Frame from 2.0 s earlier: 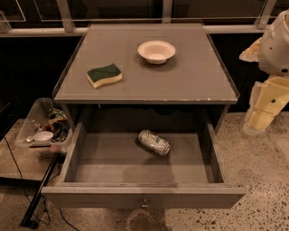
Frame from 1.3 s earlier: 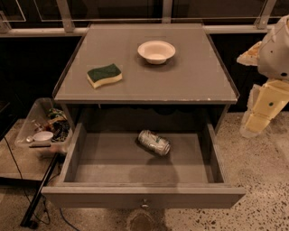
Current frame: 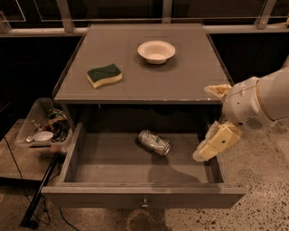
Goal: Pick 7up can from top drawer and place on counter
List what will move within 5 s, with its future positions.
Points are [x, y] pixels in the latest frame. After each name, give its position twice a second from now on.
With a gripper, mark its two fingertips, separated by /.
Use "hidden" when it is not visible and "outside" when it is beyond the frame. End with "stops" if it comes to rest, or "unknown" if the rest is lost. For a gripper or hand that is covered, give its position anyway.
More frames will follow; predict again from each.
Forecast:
robot gripper with yellow fingers: [196, 157]/[205, 89] [192, 160]/[204, 97] [187, 163]/[203, 106] [178, 163]/[195, 110] [169, 164]/[188, 115] [161, 164]/[181, 119] [153, 166]/[176, 124] [148, 164]/[172, 126] [147, 162]/[168, 128] [147, 159]/[166, 130] [149, 155]/[162, 133]

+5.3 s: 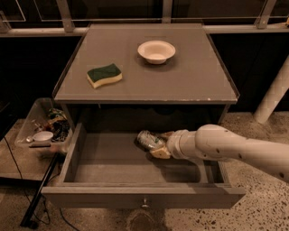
silver 7up can: [153, 143] [156, 141] [161, 142] [172, 136] [182, 130] [193, 114] [204, 83] [203, 81] [204, 81] [195, 70] [182, 58]
robot gripper with yellow fingers: [151, 152]/[160, 135] [153, 151]/[163, 135] [158, 152]/[169, 135] [168, 148]/[180, 129] [179, 144]/[191, 124] [190, 128]/[202, 105] [201, 99]/[213, 72] [201, 97]/[213, 70] [200, 97]/[213, 70] [194, 84]/[203, 59] [182, 72]/[190, 48]

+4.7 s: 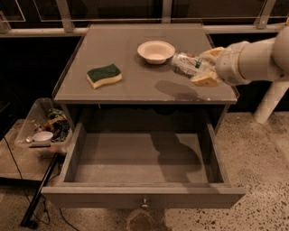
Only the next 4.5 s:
silver 7up can: [192, 66] [181, 57] [178, 56] [179, 60] [178, 65] [176, 70] [176, 71] [175, 73] stops
robot gripper with yellow fingers: [191, 80]/[200, 55] [181, 71]/[188, 47] [178, 67]/[185, 46] [178, 71]/[185, 50] [177, 75]/[184, 55] [176, 80]/[183, 61] [176, 81]/[182, 61] [176, 83]/[182, 62] [176, 89]/[184, 59] [176, 94]/[187, 55]

